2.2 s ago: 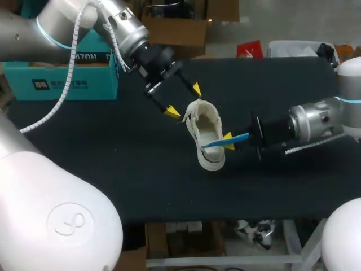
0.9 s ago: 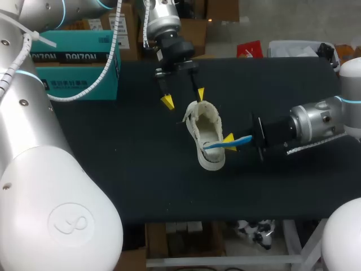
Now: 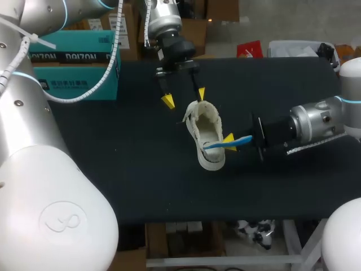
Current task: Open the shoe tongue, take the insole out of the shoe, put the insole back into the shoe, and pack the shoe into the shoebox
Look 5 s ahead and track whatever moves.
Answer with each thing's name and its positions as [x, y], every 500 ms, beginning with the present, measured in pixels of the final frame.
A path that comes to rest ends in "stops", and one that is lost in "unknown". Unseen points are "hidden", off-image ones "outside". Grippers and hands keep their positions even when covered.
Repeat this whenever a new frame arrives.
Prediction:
blue and cream insole: [222, 143] [218, 142] [214, 142] [214, 144] [213, 145] [211, 143] [210, 143] [210, 141] [210, 140] [211, 142] [211, 143]
robot's left gripper: [187, 99] [187, 101] [184, 125] [184, 129] [192, 132] [192, 134] [193, 136] [203, 133] [203, 135] [207, 136] [207, 137]
robot's right gripper: [226, 146] [222, 143] [215, 142] [218, 146] [216, 146] [214, 143] [214, 142] [211, 141] [213, 141] [217, 141] [219, 145]

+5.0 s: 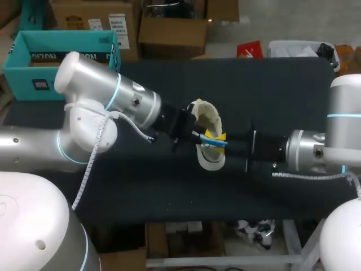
blue and cream insole: [211, 143] [209, 141] [207, 139] [206, 138] [206, 138] [206, 138] [208, 139] [208, 137] [211, 137] stops
robot's left gripper: [207, 137] [205, 135] [202, 134] [202, 132] [202, 133] [196, 134] [198, 136] [198, 135] [202, 133] [205, 135] [205, 138]

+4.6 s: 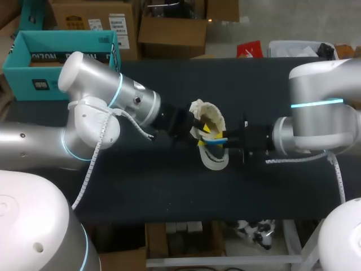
robot's left gripper: [205, 136] [206, 138] [205, 138] [204, 136] [206, 137] [206, 138] [205, 138] [205, 135] [196, 132] [184, 125] [171, 125]
robot's right gripper: [219, 142] [221, 143] [222, 143] [219, 141] [219, 142] [222, 145] [220, 141] [220, 142] [224, 145] [225, 149] [214, 139]

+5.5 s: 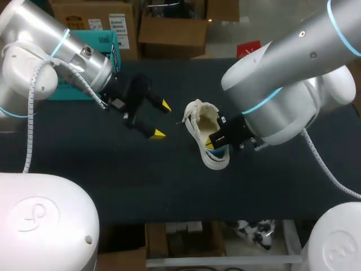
robot's left gripper: [163, 120] [157, 126] [161, 131] [159, 133] [159, 132] [168, 135] [169, 134] [183, 133] [190, 134] [193, 134] [196, 129]
robot's right gripper: [211, 145] [210, 152] [212, 140] [224, 126] [230, 119] [234, 115] [240, 115] [253, 111] [263, 114] [274, 120] [277, 124]

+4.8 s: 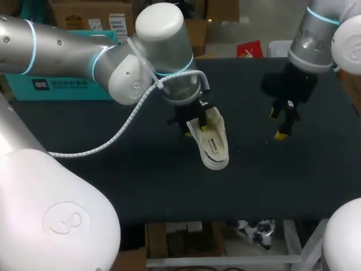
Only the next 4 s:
white and black sneaker: [208, 134] [204, 135] [192, 128] [174, 91] [129, 43] [78, 32] [72, 40] [66, 48] [63, 53]
blue and cream insole: [210, 137] [206, 138] [193, 132] [173, 95] [127, 46] [77, 35] [71, 43] [65, 51] [62, 56]
robot's left gripper: [195, 129] [192, 128] [182, 118] [159, 79] [107, 23] [60, 14] [42, 20] [43, 29] [52, 46]

